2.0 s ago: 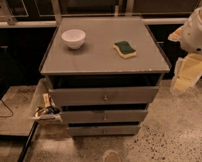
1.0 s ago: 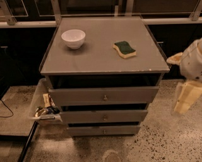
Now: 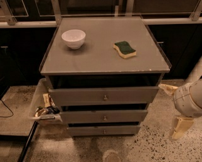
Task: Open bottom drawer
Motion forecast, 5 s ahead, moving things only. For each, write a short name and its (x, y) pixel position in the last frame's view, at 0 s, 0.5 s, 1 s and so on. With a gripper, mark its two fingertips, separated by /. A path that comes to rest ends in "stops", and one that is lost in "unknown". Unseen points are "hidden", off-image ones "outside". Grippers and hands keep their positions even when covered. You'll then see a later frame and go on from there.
robot gripper: (159, 85)/(174, 139) (157, 90)/(170, 142) (149, 103)/(160, 151) (142, 111)/(151, 153) (137, 116)/(145, 154) (137, 117)/(145, 155) (133, 119)/(141, 154) (129, 121)/(137, 153) (125, 123)/(133, 152) (124, 124)/(132, 152) (122, 127)/(129, 154)

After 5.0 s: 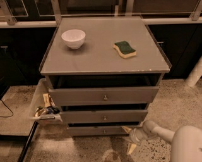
robot gripper: (122, 127)/(129, 154) (122, 125)/(127, 152) (122, 123)/(126, 148) (122, 123)/(126, 147) (123, 123)/(125, 146) (123, 124)/(124, 143) (122, 124)/(122, 137) (122, 126)/(121, 134) stops

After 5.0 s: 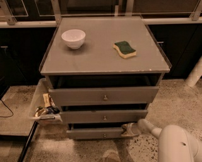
gray wooden drawer with knob: (103, 131) (103, 131) (103, 133) (103, 135) (103, 135) (103, 135) (103, 134) (103, 134) (103, 134) (103, 134) (103, 137)
robot gripper: (122, 126)/(122, 135) (123, 126)/(123, 134) (124, 128)/(125, 136) (124, 133)/(125, 139) (124, 134)/(124, 140) (123, 130)/(124, 142) (124, 124)/(127, 149) (123, 125)/(125, 149) (122, 127)/(124, 147) (122, 130)/(123, 143) (123, 136)/(123, 146)

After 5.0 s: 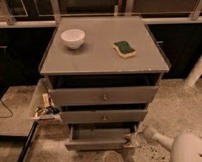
robot gripper: (123, 136)/(123, 146) (123, 135)/(123, 145) (123, 135)/(123, 145) (123, 135)/(123, 145) (123, 139)/(124, 148) (124, 140)/(124, 150) (124, 140)/(125, 150) (124, 140)/(125, 152) (124, 140)/(126, 155) (126, 139)/(130, 161) (127, 143)/(128, 158)

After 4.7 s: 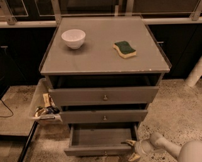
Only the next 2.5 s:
robot gripper: (126, 141)/(129, 161) (127, 144)/(128, 156) (127, 145)/(128, 157) (126, 145)/(130, 159) (126, 145)/(132, 161) (129, 138)/(137, 161)

